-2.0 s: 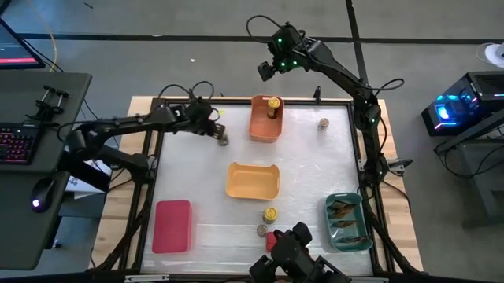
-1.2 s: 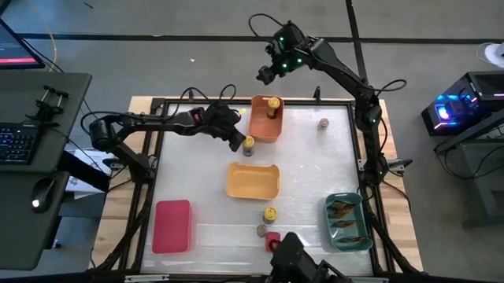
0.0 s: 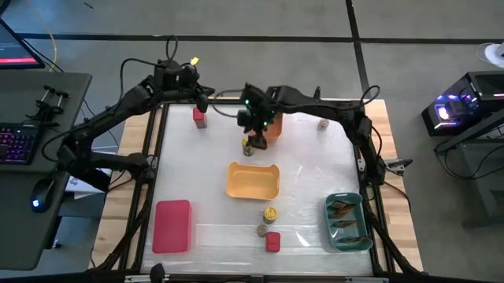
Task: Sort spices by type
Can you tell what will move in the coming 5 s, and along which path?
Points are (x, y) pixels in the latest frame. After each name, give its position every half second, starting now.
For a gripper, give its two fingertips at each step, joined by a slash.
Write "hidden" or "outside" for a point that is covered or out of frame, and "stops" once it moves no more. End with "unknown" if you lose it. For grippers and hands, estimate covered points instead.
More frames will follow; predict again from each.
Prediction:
yellow-lidded spice jar: (248, 145) (248, 145) (246, 138) (243, 130) (251, 118) (264, 105) hidden hidden hidden hidden hidden
robot's right gripper: (247, 145)/(246, 133) (248, 148)/(248, 135) (246, 151)/(247, 139) (245, 147)/(246, 136) (257, 98)/(260, 88) (262, 107)/(266, 99) (260, 107)/(267, 96) (257, 103)/(263, 92) (248, 118)/(251, 109) (251, 125)/(251, 124) (249, 132)/(249, 132)

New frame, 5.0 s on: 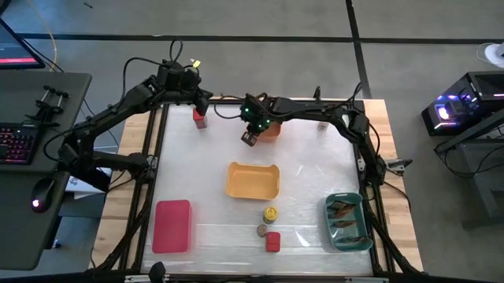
robot's left gripper: (212, 95)/(212, 95) (214, 96)/(214, 96) (217, 106)/(217, 106) (232, 140)/(232, 140) (213, 155)/(213, 155) (210, 153)/(210, 153) (213, 156)/(213, 156) (215, 156)/(215, 156) (215, 156)/(215, 156) (215, 155)/(215, 155) (210, 163)/(210, 163)
robot's right gripper: (249, 132)/(249, 132) (249, 141)/(249, 141) (256, 129)/(256, 129) (270, 175)/(270, 174) (262, 217)/(267, 205) (267, 219)/(271, 202) (268, 220)/(271, 204) (268, 222)/(270, 206) (269, 221)/(271, 207) (272, 211)/(272, 197) (262, 149)/(266, 137)

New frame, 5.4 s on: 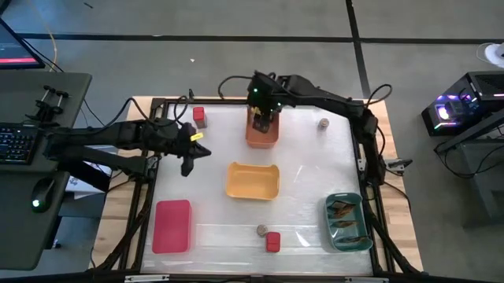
yellow-lidded spice jar: (257, 113) (255, 118) (254, 122) (258, 127) (261, 128) (260, 127) (258, 126) (257, 125) (256, 123) hidden hidden
robot's left gripper: (211, 153)/(211, 153) (218, 130)/(218, 130) (218, 127)/(218, 127) (218, 127)/(218, 127) (217, 129)/(217, 129) (214, 125)/(214, 125) (212, 121)/(212, 121) stops
robot's right gripper: (256, 120)/(260, 110) (255, 130)/(257, 120) (252, 125)/(256, 116) (250, 126)/(255, 113) (249, 120)/(251, 111) (269, 129)/(269, 129) (263, 127)/(263, 127) (266, 122)/(266, 122) (259, 129)/(259, 129) (254, 122)/(254, 122) (251, 131)/(251, 131)

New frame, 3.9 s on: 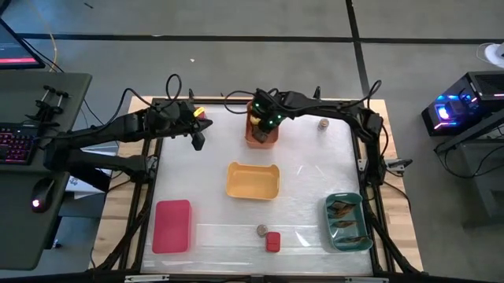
robot's left gripper: (212, 122)/(212, 122) (212, 122)/(212, 122) (211, 120)/(211, 120) (212, 127)/(212, 127) (214, 134)/(214, 134) (213, 144)/(213, 144) (215, 159)/(215, 159) (217, 162)/(217, 162) (218, 162)/(218, 162) (218, 161)/(218, 161) (213, 160)/(213, 160)
robot's right gripper: (261, 129)/(261, 129) (255, 124)/(255, 124) (251, 128)/(251, 128) (246, 161)/(246, 161) (248, 196)/(248, 196) (267, 215)/(267, 215) (258, 235)/(260, 221) (260, 238)/(263, 221) (261, 235)/(264, 219) (255, 229)/(256, 220) (263, 187)/(264, 177)

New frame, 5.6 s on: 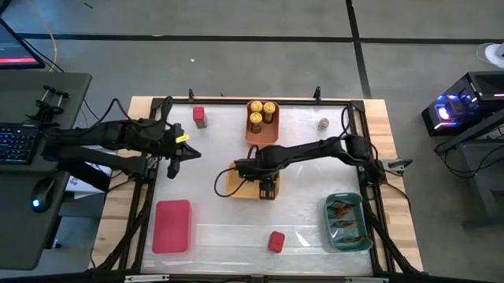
small clear spice shaker: (323, 125) (323, 125) (323, 125) hidden hidden (323, 125) (323, 125) (322, 124) (322, 123) hidden (264, 182)
robot's left gripper: (201, 155)/(201, 155) (201, 154)/(201, 154) (201, 154)/(201, 154) (201, 151)/(201, 151) (208, 148)/(208, 148) (230, 142)/(230, 142) (231, 142)/(231, 142) (230, 143)/(230, 143) (229, 143)/(229, 143) (215, 145)/(215, 145) (217, 142)/(217, 142)
robot's right gripper: (267, 185)/(268, 176) (266, 181)/(267, 173) (268, 183)/(269, 170) (272, 171)/(273, 158) (316, 131)/(329, 128) (321, 113)/(334, 114) (320, 120)/(332, 120) (318, 124)/(330, 124) (320, 123)/(327, 123) (293, 121)/(299, 119) (261, 182)/(263, 175)

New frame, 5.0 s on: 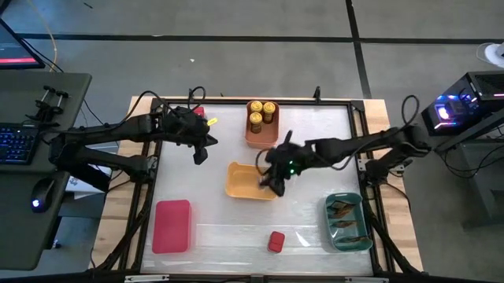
robot's right gripper: (261, 182)/(263, 175) (262, 190)/(264, 181) (266, 187)/(267, 179) (265, 188)/(266, 178) (266, 191)/(267, 181) (266, 190)/(267, 180) (270, 190)/(270, 179) (255, 186)/(255, 184) (253, 187)/(253, 187) (263, 186)/(263, 186) (255, 178)/(255, 178)

